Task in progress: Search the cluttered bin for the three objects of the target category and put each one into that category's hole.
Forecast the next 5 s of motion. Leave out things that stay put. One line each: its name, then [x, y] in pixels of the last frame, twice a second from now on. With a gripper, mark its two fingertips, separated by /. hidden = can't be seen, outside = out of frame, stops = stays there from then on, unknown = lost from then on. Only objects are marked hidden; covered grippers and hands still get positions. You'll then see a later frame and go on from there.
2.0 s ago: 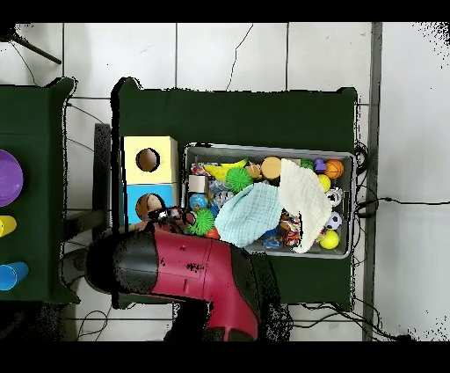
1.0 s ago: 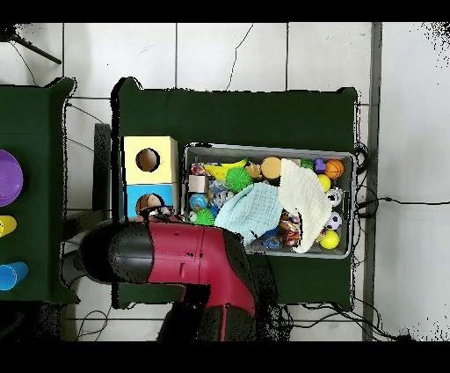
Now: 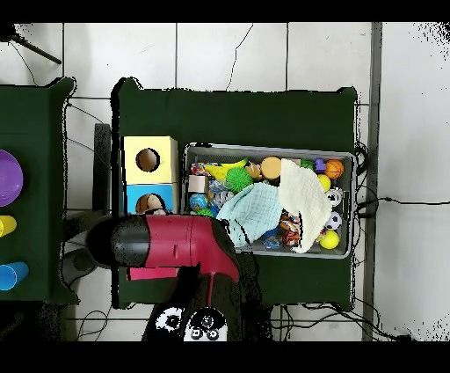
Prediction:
gripper: [175, 228]/[176, 230] [164, 234]/[165, 237] [155, 236]/[157, 239] [149, 238]/[151, 241] [147, 235]/[148, 238] [147, 232]/[149, 234] [145, 236]/[146, 238] [140, 241]/[141, 244] [141, 250]/[143, 252] [144, 257]/[145, 260] [146, 253]/[148, 255]

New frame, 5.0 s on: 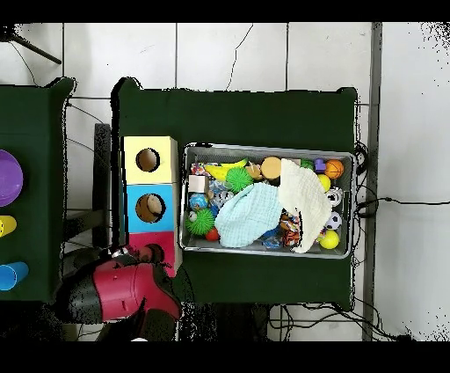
gripper: [146, 253]/[148, 255] [151, 248]/[152, 250] [159, 246]/[159, 247] [164, 258]/[164, 258] [163, 263]/[163, 263] [165, 265]/[165, 265] [183, 259]/[183, 259] [207, 253]/[207, 253] [221, 243]/[221, 243] [228, 229]/[228, 229] [217, 221]/[217, 221]

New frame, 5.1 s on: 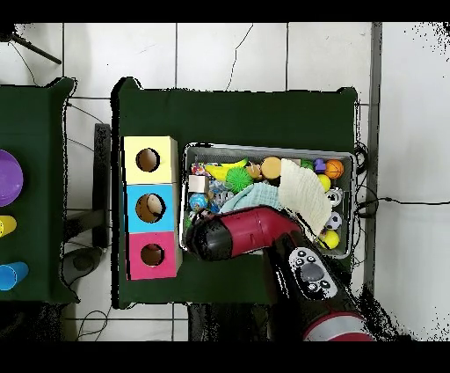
gripper: [215, 221]/[215, 221] [207, 213]/[207, 213] [215, 204]/[215, 204] [228, 209]/[228, 209] [233, 213]/[233, 213] [232, 212]/[238, 215] [228, 209]/[241, 217] [229, 203]/[241, 210] [233, 188]/[245, 195] [242, 175]/[254, 182] [247, 163]/[260, 170]

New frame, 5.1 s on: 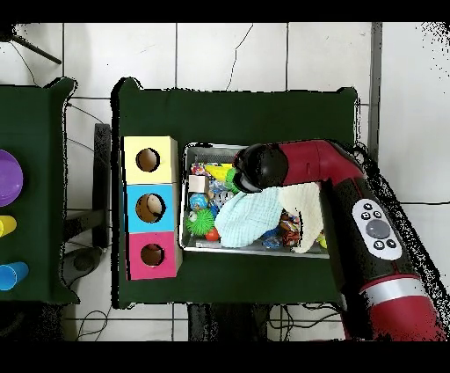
gripper: [248, 161]/[260, 168] [246, 165]/[258, 171] [242, 172]/[254, 177] [241, 182]/[253, 187] [246, 185]/[258, 191] [247, 182]/[259, 187] [249, 176]/[261, 182] [253, 167]/[264, 173] [250, 163]/[262, 169] [244, 170]/[255, 175] [249, 174]/[249, 174]

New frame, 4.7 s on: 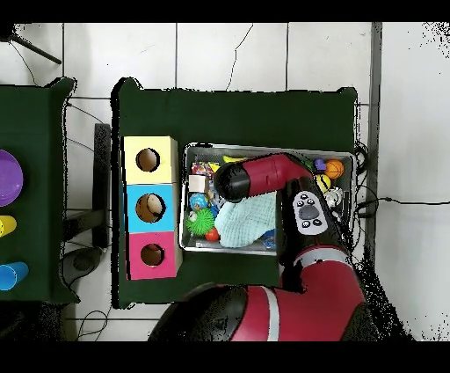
gripper: [245, 174]/[250, 176] [249, 175]/[249, 175] [249, 174]/[249, 174] [250, 168]/[250, 168] [252, 160]/[252, 160] [254, 157]/[254, 157] [244, 165]/[244, 165] [221, 172]/[221, 172] [220, 183]/[220, 183] [207, 195]/[207, 195] [194, 203]/[194, 203]

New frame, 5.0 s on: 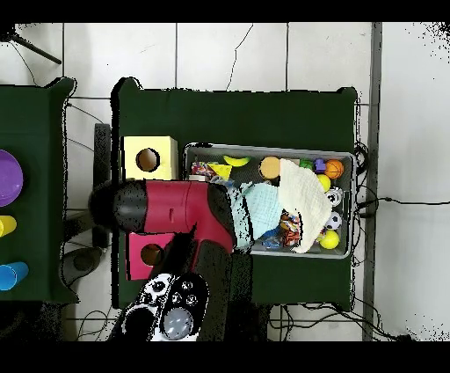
green spiky ball: hidden hidden [120, 239] [127, 248] [139, 249] [141, 251] [136, 253] [133, 254] [129, 256] [126, 256] [126, 257]
small tan wooden piece: hidden [157, 213] [139, 236] [144, 247] [155, 247] [156, 249] [151, 253] [148, 254] [144, 256] [141, 256] [141, 257]
gripper: [194, 203]/[194, 203] [163, 223]/[163, 223] [134, 241]/[134, 241] [139, 252]/[139, 252] [150, 251]/[150, 251] [152, 253]/[152, 253] [147, 256]/[147, 256] [143, 257]/[143, 257] [140, 260]/[140, 260] [137, 260]/[137, 260] [136, 260]/[136, 260]

